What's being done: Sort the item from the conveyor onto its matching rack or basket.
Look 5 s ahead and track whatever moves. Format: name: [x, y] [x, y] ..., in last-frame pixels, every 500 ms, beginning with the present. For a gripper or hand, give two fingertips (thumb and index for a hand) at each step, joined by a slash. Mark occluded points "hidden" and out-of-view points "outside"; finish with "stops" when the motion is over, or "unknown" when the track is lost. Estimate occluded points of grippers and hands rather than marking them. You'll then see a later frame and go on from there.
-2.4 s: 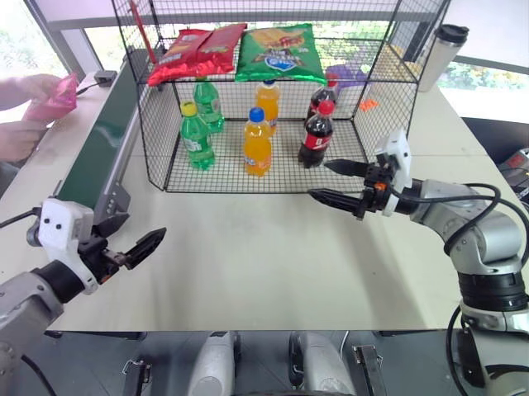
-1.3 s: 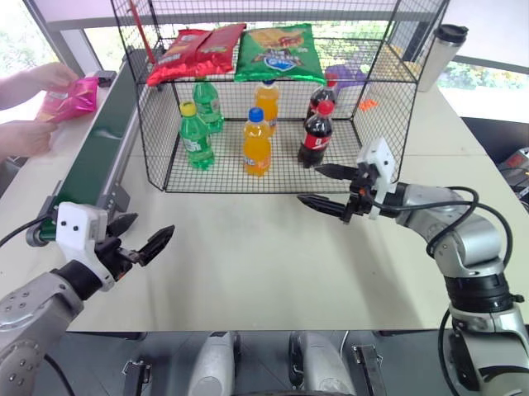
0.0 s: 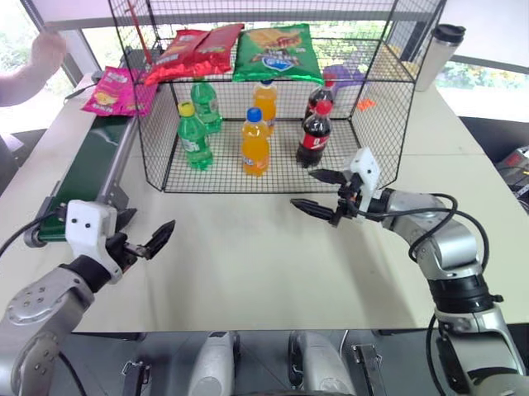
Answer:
pink chip bag: [121, 92] [102, 118] [87, 148] [77, 167] [76, 175] [80, 173] [79, 160] [69, 162] [48, 164] [87, 97] [122, 68]
left gripper: [136, 209]/[175, 220] outside [30, 172]/[20, 213] [43, 170]/[36, 204] [43, 180]/[40, 207] [47, 171]/[46, 187] [34, 170]/[40, 176] [18, 171]/[25, 174] outside [63, 30]/[58, 36] [92, 29]/[88, 38]
right gripper: [308, 172]/[289, 200] [258, 131]/[239, 164] [247, 132]/[229, 167] [253, 134]/[234, 168] [256, 136]/[237, 169] [258, 135]/[239, 168] [261, 134]/[240, 166] [263, 134]/[242, 165] [255, 138]/[232, 167] [235, 154]/[210, 186] [217, 141]/[189, 168]
hand on the right: [60, 59]/[66, 49] [17, 161]/[26, 150] outside outside outside outside outside outside outside outside outside

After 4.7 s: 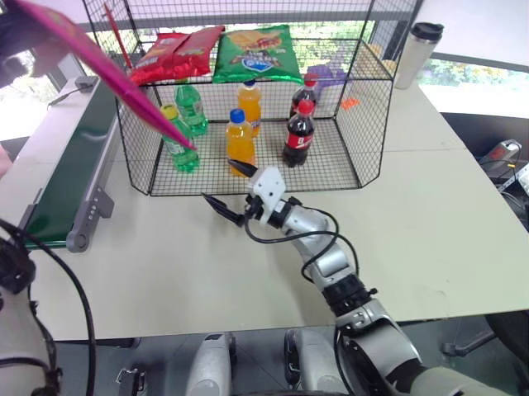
pink chip bag: [103, 70] [125, 71] [133, 79] [165, 91] [256, 69] [346, 48] [353, 41] [326, 42] [316, 49] [315, 55] [310, 48]
left gripper: [63, 30]/[58, 36] [96, 36]/[94, 45] [106, 51]/[107, 62] [104, 90]/[112, 92] [142, 103]/[154, 107] [180, 115]/[196, 121] [201, 127]/[219, 133] [205, 132]/[224, 138] [207, 131]/[226, 138] [202, 133]/[221, 138] [199, 136]/[218, 141]
right gripper: [227, 160]/[202, 193] [211, 135]/[187, 159] [196, 121]/[180, 135] [205, 115]/[199, 120] [280, 79]/[273, 87] [356, 44]/[347, 53] [354, 33]/[346, 43] [327, 37]/[319, 47] [322, 45]/[315, 54] [327, 53]/[320, 64] [318, 51]/[312, 62]

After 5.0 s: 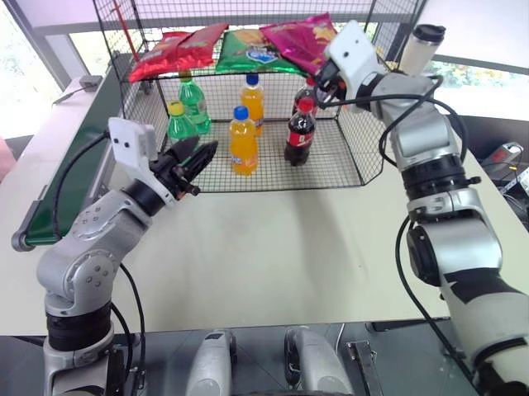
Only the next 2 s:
pink chip bag: [310, 48] [327, 52] [337, 36] [326, 33] [326, 40]
right gripper: [318, 51]/[312, 62] [336, 53]/[329, 63] [349, 45]/[344, 56] [331, 43]/[325, 54] [337, 35]/[311, 59]

